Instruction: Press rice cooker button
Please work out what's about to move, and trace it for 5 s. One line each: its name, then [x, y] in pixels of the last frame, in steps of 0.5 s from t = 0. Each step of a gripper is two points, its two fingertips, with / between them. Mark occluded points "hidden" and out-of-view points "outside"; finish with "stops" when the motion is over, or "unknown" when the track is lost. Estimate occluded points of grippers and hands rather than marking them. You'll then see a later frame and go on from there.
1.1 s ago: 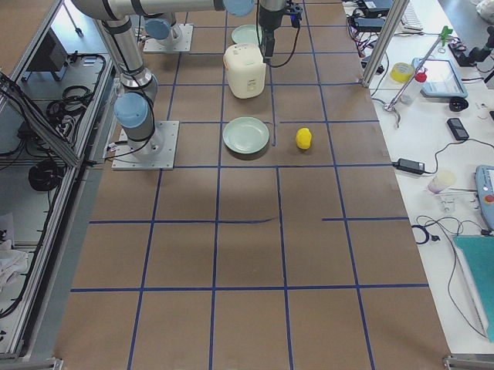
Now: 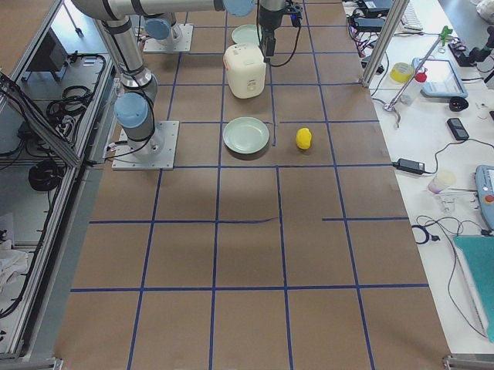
white rice cooker: [245, 71] [245, 71] [245, 71] [245, 71] [245, 71] [245, 71] [245, 69] [245, 67] [245, 64] [244, 57] [244, 55]
black robot gripper: [268, 62]/[268, 60] [266, 61]/[267, 59] [264, 60]/[265, 58] [260, 56]/[261, 55] [256, 54]/[256, 52] [252, 58]/[253, 57] [253, 55]/[253, 54] [256, 47]/[256, 45] [259, 39]/[260, 37] [268, 47]/[269, 45] [278, 63]/[279, 62]

